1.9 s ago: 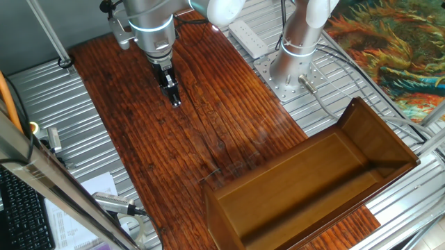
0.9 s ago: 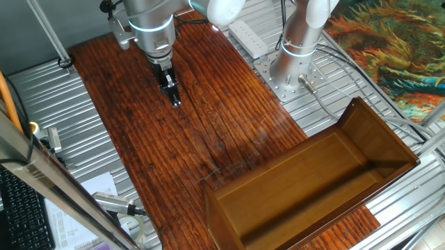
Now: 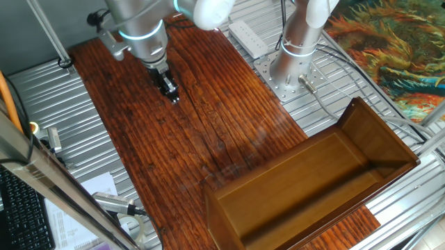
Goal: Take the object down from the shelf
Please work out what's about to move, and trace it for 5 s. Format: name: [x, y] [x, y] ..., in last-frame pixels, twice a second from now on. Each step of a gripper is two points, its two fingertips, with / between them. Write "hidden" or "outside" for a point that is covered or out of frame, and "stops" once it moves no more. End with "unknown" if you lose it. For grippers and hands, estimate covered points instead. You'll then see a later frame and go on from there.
gripper: [173, 101]/[164, 91] [170, 99]/[170, 99] [170, 105]/[170, 105] [174, 116]/[174, 116] [176, 123]/[176, 123] [175, 127]/[175, 127] [176, 128]/[176, 128] [176, 130]/[176, 130] [176, 129]/[176, 129] [176, 130]/[176, 130] [181, 131]/[181, 131]

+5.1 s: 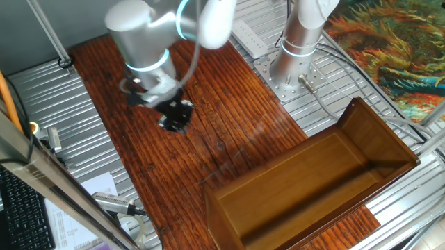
gripper: [188, 136]/[188, 136] [206, 150]/[199, 156] [211, 150]/[197, 160] [212, 149]/[197, 159] [212, 150]/[200, 162] [226, 157]/[214, 170] [239, 163]/[226, 176] [241, 167]/[227, 179] [242, 167]/[229, 180] [255, 170]/[243, 183] [259, 172]/[246, 184]

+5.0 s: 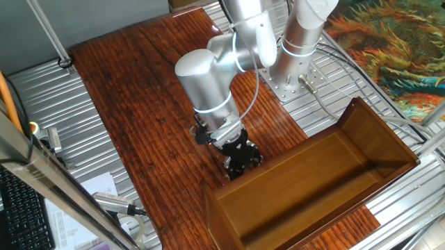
gripper: [259, 172]/[246, 184] [258, 171]/[246, 184] [266, 172]/[250, 190] [269, 178]/[252, 195] [276, 182]/[258, 199] [279, 185]/[261, 201] [281, 187]/[263, 203] [283, 189]/[265, 205] stops

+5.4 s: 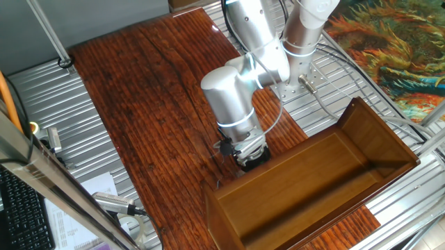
pink toy figure: hidden hidden hidden hidden hidden hidden hidden [249, 167] [243, 163] [233, 158] [227, 156]
gripper: [284, 191]/[267, 207] [285, 195]/[268, 211] [284, 198]/[271, 210] [283, 199]/[274, 207] [282, 198]/[273, 206] [278, 189]/[268, 196] [271, 171]/[261, 178] [260, 167]/[249, 173] [247, 158]/[235, 163] [239, 153]/[226, 154] [235, 154]/[222, 152]

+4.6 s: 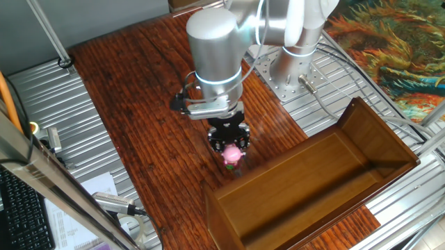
pink toy figure: [232, 157] [226, 156] [224, 155] [210, 145] [197, 137] [191, 136] [190, 137] [183, 128] [179, 116] [176, 110] [172, 107]
gripper: [238, 152]/[225, 154] [235, 154]/[222, 151] [232, 156]/[222, 149] [220, 148]/[211, 140] [202, 134]/[193, 127] [200, 141]/[190, 134] [200, 140]/[191, 132] [189, 128]/[181, 120] [182, 115]/[174, 108] stops

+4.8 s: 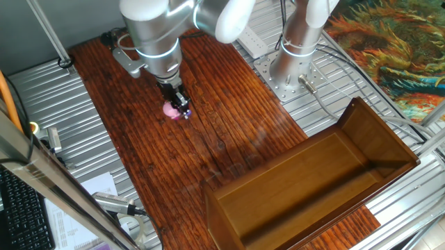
pink toy figure: [175, 110] [167, 103] [159, 92] [154, 85] [153, 84] [154, 86] stops
gripper: [181, 113]/[174, 105] [174, 108]/[167, 100] [164, 96]/[157, 90] [159, 89]/[153, 82] [158, 87]/[153, 80] [160, 90]/[154, 83] stops

